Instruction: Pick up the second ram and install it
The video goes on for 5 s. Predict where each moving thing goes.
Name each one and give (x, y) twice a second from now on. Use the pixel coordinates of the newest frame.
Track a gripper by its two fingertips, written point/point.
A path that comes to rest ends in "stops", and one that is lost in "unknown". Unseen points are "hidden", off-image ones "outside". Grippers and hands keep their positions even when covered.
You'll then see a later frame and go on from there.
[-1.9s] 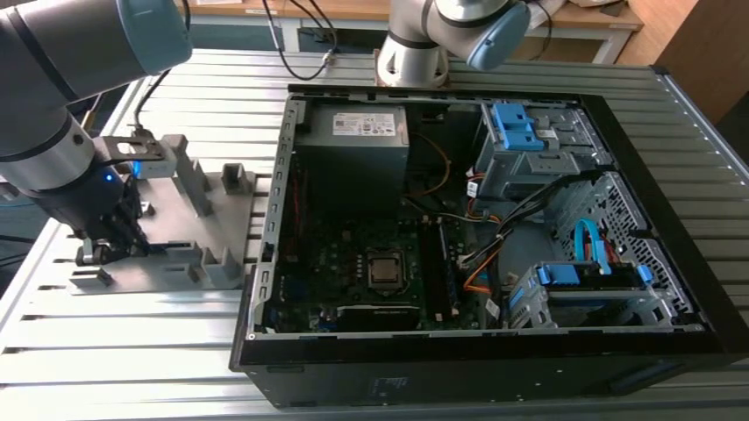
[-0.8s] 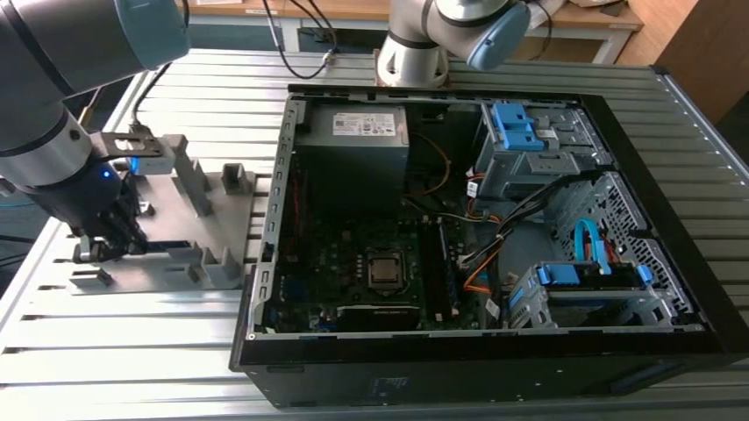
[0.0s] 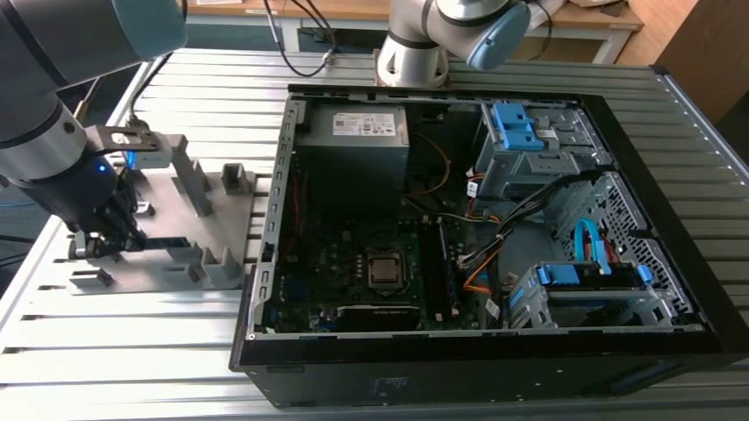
green RAM stick: (133, 244) (132, 243) (130, 241) (129, 239) (127, 237) (125, 235) (124, 233) (121, 230) (118, 227) (116, 224) (114, 222)
gripper: (135, 245)/(135, 247) (134, 243)/(133, 245) (132, 241)/(131, 244) (131, 239)/(130, 242) (129, 237)/(128, 240) (127, 234)/(126, 237) (125, 232)/(124, 235) (123, 230)/(123, 233) (121, 227)/(120, 229) (119, 224)/(118, 227) (117, 222)/(116, 225)

